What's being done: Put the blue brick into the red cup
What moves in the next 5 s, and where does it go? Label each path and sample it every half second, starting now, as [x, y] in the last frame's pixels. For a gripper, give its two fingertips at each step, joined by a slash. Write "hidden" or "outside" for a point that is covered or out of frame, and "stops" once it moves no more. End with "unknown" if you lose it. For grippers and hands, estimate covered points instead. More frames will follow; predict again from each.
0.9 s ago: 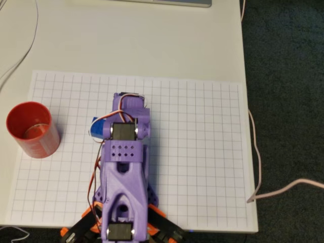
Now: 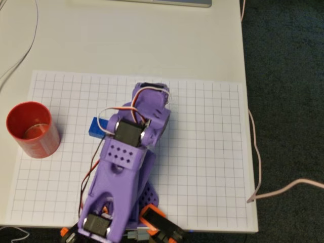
gripper: [164, 92]/[164, 92] [131, 63]/[131, 63] [84, 69]/[84, 69] [85, 90]/[85, 89] [91, 115]/[91, 115] [96, 125]/[100, 113] [98, 135]/[116, 100] [91, 135]/[113, 101] [95, 139]/[121, 109] [99, 137]/[107, 128] [102, 134]/[110, 126]

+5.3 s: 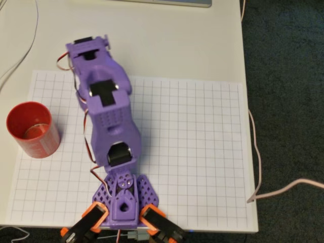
blue brick: hidden hidden hidden hidden [17, 118] [27, 124] [35, 132] [35, 134] stops
gripper: [104, 130]/[112, 122] [110, 63]/[117, 52] [16, 88]/[12, 73] [22, 133]/[14, 118] [23, 118]/[17, 102] [32, 122]/[26, 107] [33, 119]/[24, 93] [31, 110]/[31, 110] [107, 17]/[107, 17] [136, 44]/[136, 44] [128, 104]/[128, 104]

